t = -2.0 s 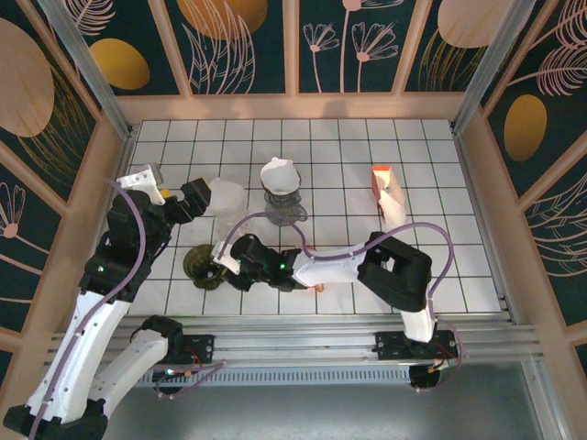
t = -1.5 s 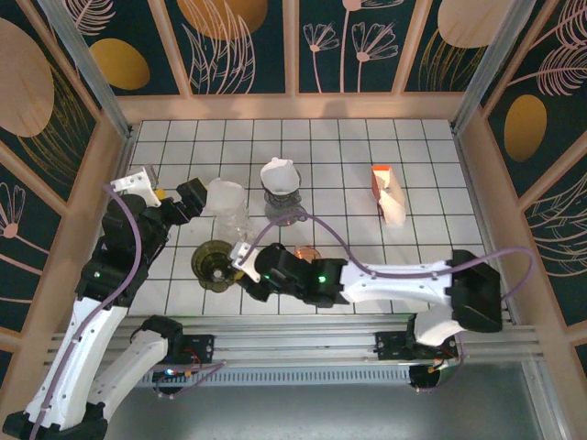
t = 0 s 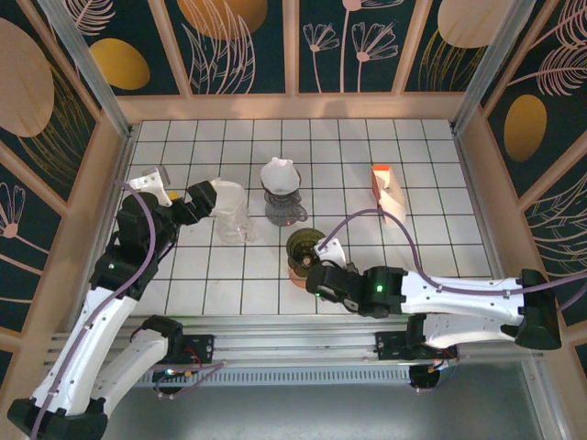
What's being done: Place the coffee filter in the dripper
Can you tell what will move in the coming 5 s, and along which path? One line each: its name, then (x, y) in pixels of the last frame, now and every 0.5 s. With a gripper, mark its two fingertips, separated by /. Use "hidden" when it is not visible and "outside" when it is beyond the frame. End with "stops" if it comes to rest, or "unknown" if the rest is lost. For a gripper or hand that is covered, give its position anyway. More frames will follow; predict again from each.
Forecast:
robot's left gripper: (176, 193)/(207, 183) (177, 193)/(207, 183) (190, 188)/(219, 179) (248, 209)/(269, 210) (281, 233)/(303, 237) (293, 241)/(313, 245) (298, 240)/(318, 245) (287, 239)/(313, 243) (253, 192)/(284, 197) (240, 201)/(273, 205) (240, 203)/(273, 207)
robot's right gripper: (318, 270)/(328, 266) (312, 268)/(334, 259) (326, 224)/(350, 222) (348, 207)/(369, 210) (348, 212)/(369, 215) (353, 213)/(374, 217) (354, 213)/(375, 217) (352, 215)/(373, 218) (386, 197)/(399, 203) (385, 199)/(397, 203) (374, 205)/(388, 207)

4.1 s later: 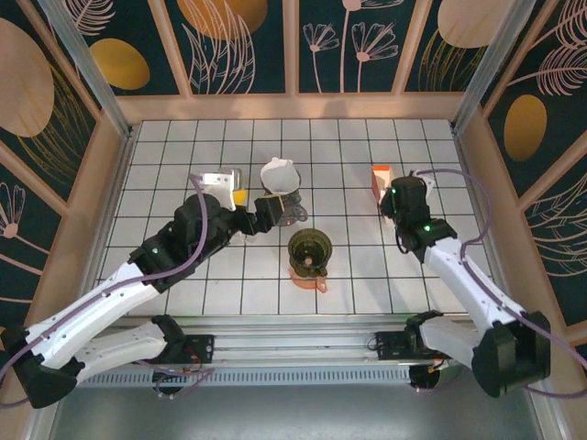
white paper coffee filter: hidden hidden hidden hidden hidden hidden (357, 195) (348, 219) (333, 234) (320, 247) (316, 247)
robot's left gripper: (247, 192)/(279, 196) (240, 202)/(273, 206) (240, 203)/(273, 207) (240, 203)/(273, 207) (240, 203)/(273, 207) (237, 203)/(271, 206) (229, 194)/(265, 197) (232, 186)/(269, 189) (233, 185)/(270, 188) (231, 184)/(268, 187) (237, 186)/(273, 191)
robot's right gripper: (392, 195)/(403, 200) (380, 203)/(394, 207) (375, 204)/(388, 206) (381, 204)/(387, 205) (386, 200)/(387, 201) (372, 193)/(372, 193) (366, 199)/(366, 199) (346, 220)/(347, 220) (330, 233)/(331, 233) (317, 236)/(318, 236) (303, 242)/(303, 242)

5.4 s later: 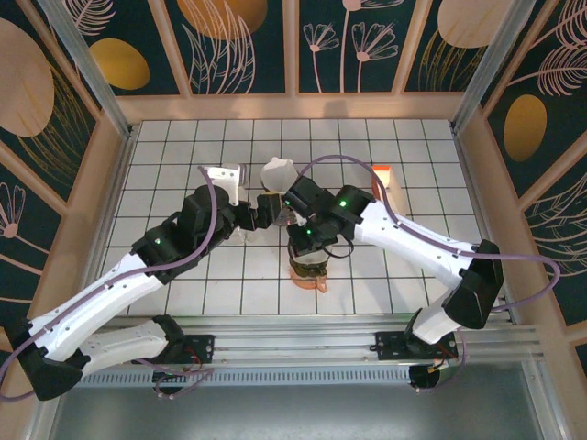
robot's left gripper: (240, 188)/(275, 194) (243, 191)/(278, 197) (261, 216)/(292, 224) (269, 230)/(297, 237) (269, 235)/(296, 242) stops
robot's right gripper: (299, 247)/(299, 247) (291, 239)/(307, 234) (312, 231)/(336, 226) (318, 239)/(340, 236) (317, 244)/(337, 242) (315, 245)/(336, 242) (322, 240)/(338, 239) (318, 242)/(338, 241) (310, 248)/(331, 246) (306, 249)/(327, 246) (306, 252)/(327, 249)

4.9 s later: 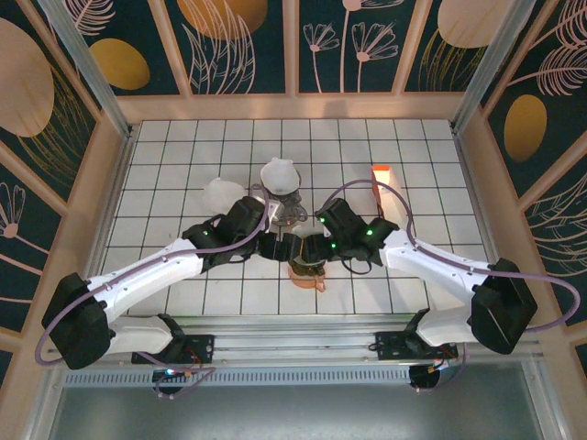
robot's left gripper: (271, 237)/(298, 244) (271, 237)/(298, 244) (271, 237)/(298, 244) (272, 236)/(299, 243) (272, 236)/(299, 243) (273, 232)/(301, 238) (257, 206)/(287, 212) (162, 196)/(198, 184) (118, 194)/(150, 171) (129, 225)/(159, 205) (123, 225)/(150, 203)
robot's right gripper: (306, 252)/(327, 249) (307, 252)/(329, 249) (306, 245)/(328, 241) (309, 236)/(331, 233) (315, 232)/(338, 230) (319, 238)/(340, 236) (320, 229)/(343, 226) (338, 211)/(365, 211) (338, 206)/(367, 205) (349, 203)/(380, 203) (363, 201)/(397, 206)

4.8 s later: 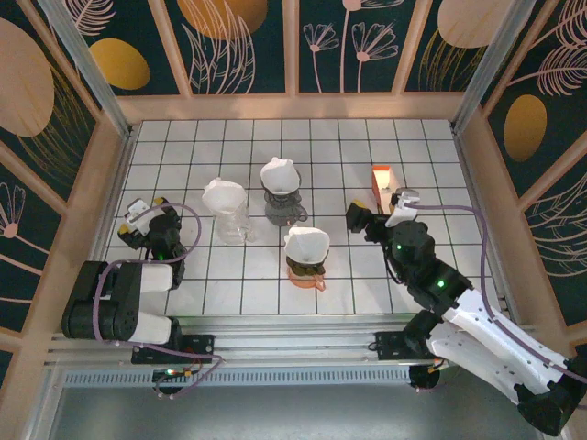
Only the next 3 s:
robot's left gripper: (126, 224)/(154, 202) (123, 222)/(150, 200) (128, 215)/(157, 196) (129, 215)/(158, 196) (139, 205)/(170, 190) (152, 206)/(184, 198) (149, 205)/(182, 196)
robot's right gripper: (356, 201)/(389, 204) (370, 203)/(403, 209) (412, 199)/(445, 213) (408, 202)/(439, 213) (401, 197)/(432, 204) stops

